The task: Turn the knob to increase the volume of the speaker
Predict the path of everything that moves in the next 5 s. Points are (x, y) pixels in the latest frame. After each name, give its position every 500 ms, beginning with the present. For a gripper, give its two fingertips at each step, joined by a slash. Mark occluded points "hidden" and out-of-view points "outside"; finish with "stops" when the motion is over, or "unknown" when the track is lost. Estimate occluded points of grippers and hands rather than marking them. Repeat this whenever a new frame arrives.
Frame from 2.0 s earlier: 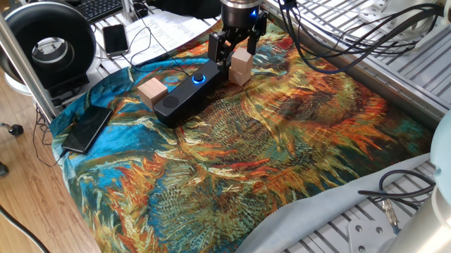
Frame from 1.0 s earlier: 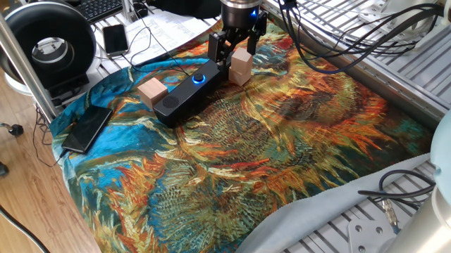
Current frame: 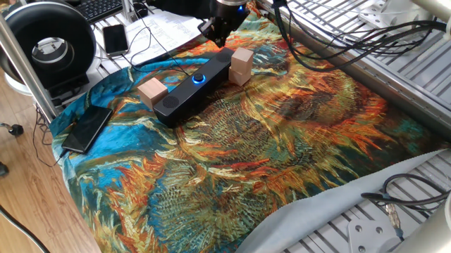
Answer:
gripper: (219, 46)/(219, 46) (222, 57)/(222, 57) (223, 64)/(224, 63) (216, 61)/(217, 61) (208, 55)/(209, 55) (203, 53)/(203, 53) (199, 54)/(200, 54) (196, 53)/(200, 50) (194, 54)/(204, 47) (187, 52)/(207, 36) (182, 47)/(203, 30)

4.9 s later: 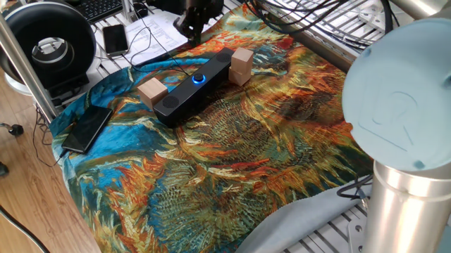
gripper: (183, 49)/(204, 31) (184, 48)/(202, 33) (187, 54)/(201, 42) (188, 57)/(200, 46) (187, 57)/(200, 45) (188, 57)/(201, 45) (188, 58)/(201, 47) (193, 66)/(204, 56) (193, 70)/(204, 60) (192, 72)/(202, 63) (190, 74)/(200, 65)

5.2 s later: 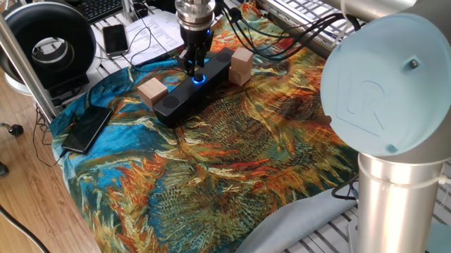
gripper: (190, 75)/(199, 66) (192, 78)/(201, 69) (194, 80)/(201, 70) (194, 79)/(199, 68) (195, 80)/(198, 70) (197, 81)/(198, 70) (199, 79)/(197, 68) (198, 84)/(193, 73) (199, 88)/(193, 77) (204, 81)/(196, 71) (205, 79)/(196, 69)

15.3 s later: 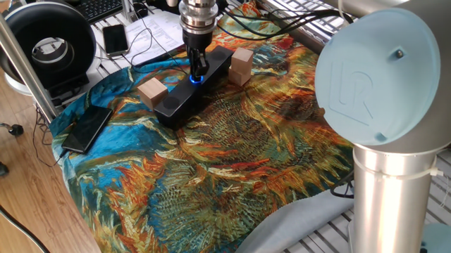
gripper: (196, 81)/(194, 74) (194, 79)/(193, 74) (193, 78)/(193, 74) (192, 77)/(193, 74) (192, 75)/(193, 72) stops

